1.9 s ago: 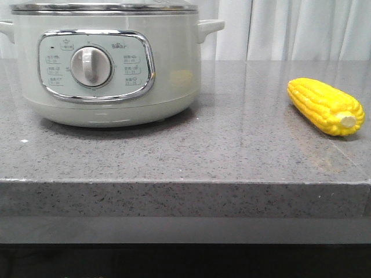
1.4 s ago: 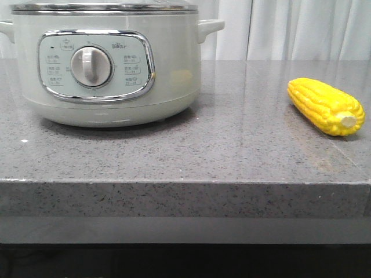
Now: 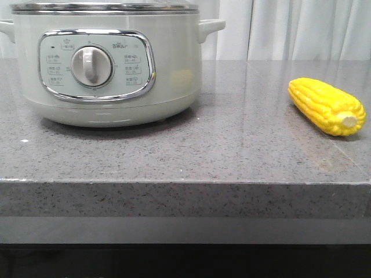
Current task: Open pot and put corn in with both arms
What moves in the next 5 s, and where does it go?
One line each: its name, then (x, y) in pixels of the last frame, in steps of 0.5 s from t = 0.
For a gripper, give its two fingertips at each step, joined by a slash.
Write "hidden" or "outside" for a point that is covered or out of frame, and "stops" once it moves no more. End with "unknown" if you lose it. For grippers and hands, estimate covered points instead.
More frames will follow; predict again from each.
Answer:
robot's right gripper: outside outside outside outside outside outside outside outside outside outside (309, 83)/(347, 89)

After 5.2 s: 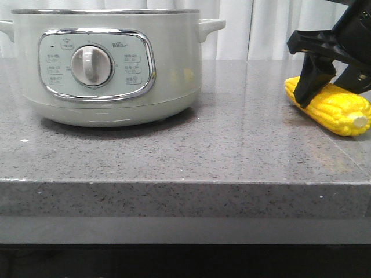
yellow corn cob: (329, 106) (326, 71) hidden (122, 12) hidden hidden hidden hidden hidden hidden hidden
robot's right gripper: (312, 94)/(340, 98) outside outside (119, 7)/(150, 13) (129, 9)/(140, 11) outside outside outside outside stops

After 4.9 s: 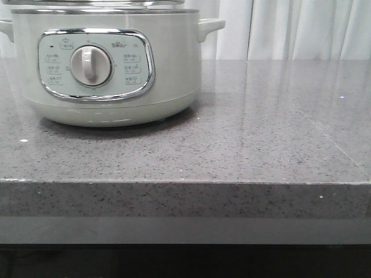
glass pot lid with steel rim: (93, 1) (99, 1) (104, 2) (105, 3) stops

